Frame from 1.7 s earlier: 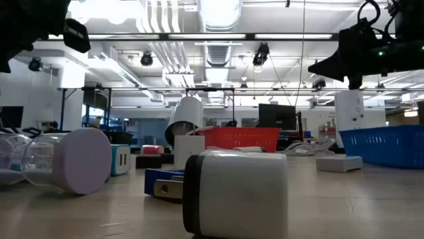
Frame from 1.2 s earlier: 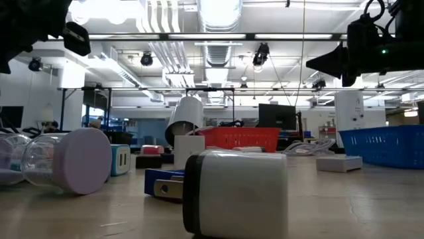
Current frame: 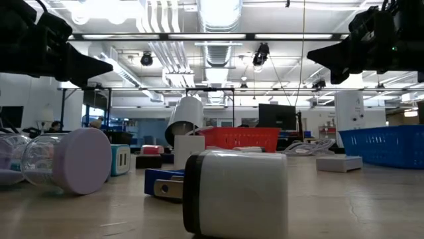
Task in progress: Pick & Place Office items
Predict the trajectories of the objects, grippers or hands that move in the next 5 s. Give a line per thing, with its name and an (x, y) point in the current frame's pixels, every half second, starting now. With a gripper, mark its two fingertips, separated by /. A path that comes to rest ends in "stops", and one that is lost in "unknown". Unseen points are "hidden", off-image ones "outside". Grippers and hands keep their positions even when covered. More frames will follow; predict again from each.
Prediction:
robot's left gripper: (112, 69)/(112, 69) (112, 69)/(111, 69) (112, 69)/(111, 69) (112, 68)/(111, 68) (112, 71)/(112, 71) (112, 66)/(112, 65) (107, 38)/(107, 38) (96, 63)/(96, 63) (58, 99)/(59, 96) (32, 113)/(28, 107) (16, 121)/(3, 117)
robot's right gripper: (307, 55)/(307, 55) (308, 55)/(308, 55) (308, 59)/(308, 59) (308, 60)/(308, 60) (308, 61)/(308, 61) (308, 61)/(308, 61) (307, 62)/(307, 62) (307, 61)/(307, 61) (307, 63)/(307, 63) (307, 63)/(307, 63) (307, 67)/(307, 67)

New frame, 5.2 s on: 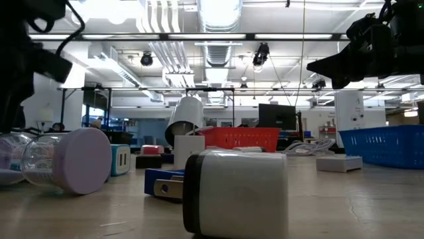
pink hourglass: hidden hidden hidden hidden (99, 1) (109, 6) (121, 21) (120, 44) (126, 42) (151, 27) (189, 18)
robot's left gripper: (4, 135)/outside outside outside (29, 116)/(20, 113) (108, 26)/(99, 18) (124, 9)/(117, 2) (131, 34)/(124, 28) (130, 63)/(125, 59) (132, 65)/(128, 61) (151, 39)/(152, 38) (186, 29)/(186, 30)
robot's right gripper: (307, 67)/(307, 67) (307, 66)/(307, 66) (307, 66)/(307, 66) (307, 66)/(307, 66) (307, 66)/(307, 66) (307, 65)/(307, 65) (307, 65)/(307, 65) (307, 59)/(307, 59) stops

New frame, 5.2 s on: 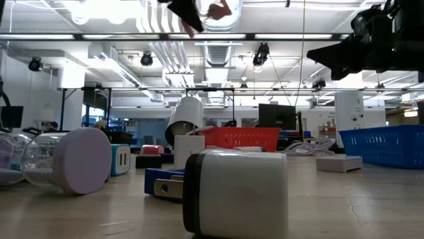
pink hourglass: (205, 17) (231, 52) (229, 52) stops
robot's left gripper: (203, 30)/(201, 31) (225, 62)/(223, 66) (216, 62)/(214, 65) (216, 61)/(214, 63) (216, 61)/(214, 63) (217, 61)/(215, 63) stops
robot's right gripper: (307, 54)/(307, 54) (309, 40)/(307, 41) (288, 30)/(281, 32) (253, 35)/(246, 32) (248, 42)/(242, 39) (247, 41)/(243, 38) (247, 41)/(243, 40) (246, 42)/(244, 41) (246, 41)/(243, 40) (246, 39)/(243, 38) (244, 42)/(242, 41)

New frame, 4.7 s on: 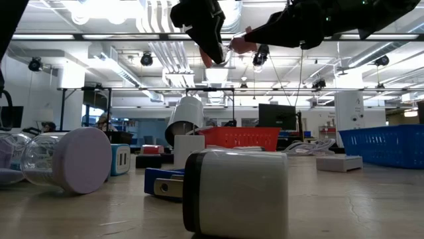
pink hourglass: (228, 48) (226, 51) (226, 51) (226, 52) (229, 50) (244, 41) (286, 58) (328, 74) (370, 90) (366, 117) (344, 131)
blue plastic basket: (391, 147) (391, 147) (391, 147) (391, 147) (391, 147) (391, 147) (391, 147) (391, 147) (391, 147) (391, 147) (375, 146)
robot's left gripper: (221, 59)/(218, 61) (219, 62)/(216, 64) (205, 32)/(199, 28) outside (117, 20)/(117, 20) (107, 43)/(107, 43) stops
robot's right gripper: (246, 38)/(243, 37) (243, 42)/(240, 41) (243, 41)/(241, 41) (243, 40)/(241, 41) (244, 41)/(241, 41) (258, 24)/(256, 27) outside/(341, 5) (365, 31)/(365, 38) (370, 72)/(361, 79) (365, 95)/(356, 101) (340, 113)/(335, 117)

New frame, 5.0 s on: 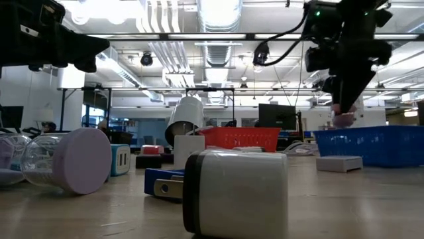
pink hourglass: (344, 131) (325, 132) (318, 132) (322, 133) (324, 134) stops
blue plastic basket: (375, 146) (354, 145) (345, 144) (345, 144) (344, 145) (344, 145) (344, 145) (344, 145) (346, 145) stops
robot's right gripper: (340, 113)/(335, 117) (316, 125)/(316, 129) (315, 126)/(318, 131) (314, 125)/(318, 131) (310, 114)/(313, 122) (334, 74)/(327, 85) (363, 89)/(340, 94) (372, 134)/(352, 130) (375, 147)/(366, 144) (368, 146)/(367, 146) (372, 146)/(371, 146)

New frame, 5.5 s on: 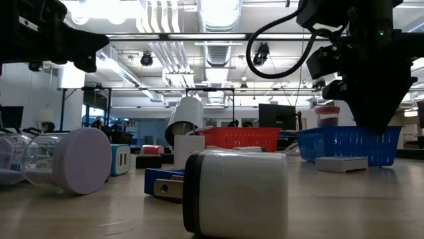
robot's left gripper: (107, 40)/(107, 40) (107, 40)/(107, 40) (107, 49)/(107, 49) (112, 55)/(112, 55) (125, 67)/(124, 67) (130, 44)/(130, 44) (127, 58)/(127, 58) (127, 59)/(127, 59) (126, 61)/(126, 61) (124, 67)/(124, 67) (123, 69)/(123, 69)
robot's right gripper: (376, 133)/(366, 135) (316, 42)/(305, 51) outside (318, 6)/(318, 6) (317, 8)/(317, 8) (310, 11)/(310, 11) (266, 30)/(266, 30) (246, 52)/(240, 57) (242, 58)/(213, 74) (234, 127)/(194, 132) (236, 148)/(194, 151)

